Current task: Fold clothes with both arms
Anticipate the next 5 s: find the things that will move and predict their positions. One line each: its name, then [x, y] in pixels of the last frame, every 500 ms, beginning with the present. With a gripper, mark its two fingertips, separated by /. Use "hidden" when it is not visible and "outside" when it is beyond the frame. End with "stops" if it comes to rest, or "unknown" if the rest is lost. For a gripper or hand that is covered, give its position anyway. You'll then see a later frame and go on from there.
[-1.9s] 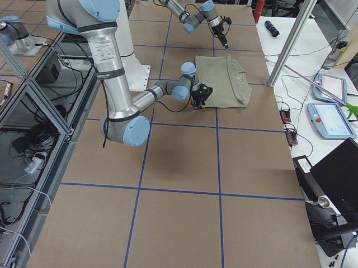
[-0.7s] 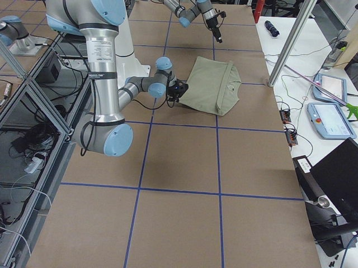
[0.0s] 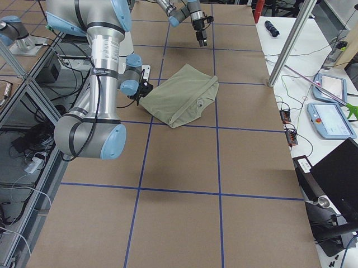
olive green shirt: [181, 96] [179, 97] [177, 97] [178, 97] [179, 95] [181, 93] [188, 90] [197, 87] [206, 83] stops
robot's left gripper: [202, 47]/[206, 47] [194, 54]/[198, 53] [184, 63]/[188, 65] [183, 65]/[186, 67] [184, 66]/[185, 67] [188, 62]/[188, 63] [211, 57]/[211, 57] [234, 61]/[234, 61] [240, 64]/[240, 64] [240, 65]/[241, 65] [240, 60]/[242, 61]
robot's right gripper: [138, 100]/[137, 100] [134, 100]/[130, 103] [156, 94]/[147, 102] [168, 93]/[159, 102] [169, 93]/[159, 102] [170, 90]/[160, 100] [173, 88]/[163, 97] [176, 86]/[166, 95] [181, 83]/[171, 93] [190, 84]/[182, 94] [191, 84]/[187, 94]

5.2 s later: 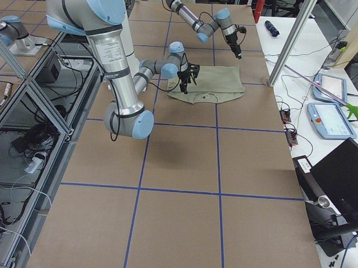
robot's left gripper: [236, 57]/[239, 58] [233, 53]/[235, 54] [232, 52]/[235, 53] [232, 52]/[234, 53] [232, 52]/[234, 53] [232, 52]/[234, 53] [231, 51]/[233, 52] [230, 49]/[232, 49] stops
robot's right gripper: [188, 84]/[186, 93] [180, 83]/[182, 91] [175, 86]/[179, 93] [175, 87]/[179, 94] [173, 94]/[178, 101] [171, 101]/[176, 108] [181, 89]/[185, 96] [187, 86]/[191, 93] [191, 92]/[195, 99] [187, 102]/[191, 109] [199, 90]/[203, 96]

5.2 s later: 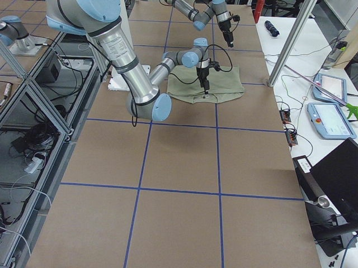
robot's left gripper: [230, 47]/[232, 48] [230, 47]/[232, 48] [229, 47]/[232, 47] [229, 45]/[232, 46] [229, 44]/[231, 45] [229, 44]/[231, 44] [229, 44]/[231, 44] [229, 44]/[231, 44] [229, 44]/[231, 44] [225, 42]/[228, 42] [203, 48]/[206, 48]
robot's right gripper: [205, 87]/[209, 94] [212, 90]/[215, 97] [221, 101]/[226, 108] [217, 91]/[220, 99] [199, 81]/[195, 91] [184, 83]/[176, 92] [176, 88]/[168, 96] [174, 91]/[167, 97] [171, 94]/[170, 95] [170, 92]/[170, 93] [168, 90]/[168, 91]

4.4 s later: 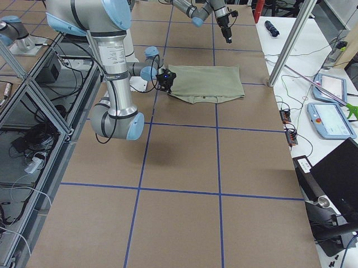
robot's left gripper: [227, 43]/[230, 43] [209, 46]/[211, 46] [182, 57]/[186, 58] [173, 62]/[175, 63] [170, 64]/[172, 65] [169, 65]/[171, 66] [168, 66]/[170, 66] [168, 66]/[169, 67] [168, 66]/[168, 66] [163, 62]/[163, 62] [154, 56]/[154, 56]
robot's right gripper: [170, 93]/[170, 93] [168, 90]/[168, 91] [168, 90]/[167, 90] [168, 90]/[167, 90] [168, 90]/[167, 90] [168, 89]/[167, 90] [167, 89]/[167, 90] [167, 89]/[167, 90] [167, 89]/[167, 90] [164, 86]/[163, 87] [157, 80]/[156, 80]

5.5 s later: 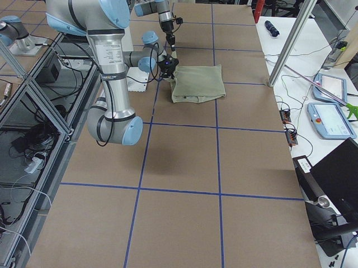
olive green shirt: [196, 83] [200, 82] [204, 82] stops
robot's left gripper: [173, 52]/[173, 52] [198, 51]/[198, 51] [207, 55]/[207, 55] [211, 58]/[211, 58] [215, 58]/[215, 58] [217, 58]/[218, 58] [224, 52]/[226, 53] [228, 44]/[229, 46] [231, 27]/[231, 29] [232, 6]/[231, 8] outside/[225, 2]
robot's right gripper: [173, 78]/[173, 79] [196, 82]/[196, 83] [210, 88]/[210, 88] [216, 89]/[215, 89] [219, 88]/[218, 89] [224, 91]/[222, 94] [238, 94]/[231, 104] [239, 95]/[234, 106] [234, 105]/[231, 118] [232, 137]/[234, 153] [228, 149]/[231, 166]

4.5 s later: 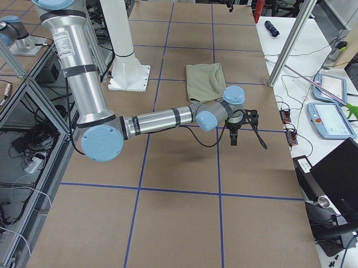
robot's left gripper: [232, 5]/[231, 8] outside/[224, 2] outside/[219, 1] outside outside outside/[209, 0] outside stops
robot's right gripper: [232, 139]/[234, 154] [228, 149]/[231, 166] [225, 154]/[227, 171] [223, 157]/[224, 174] [217, 157]/[218, 174] [213, 157]/[213, 175] stops

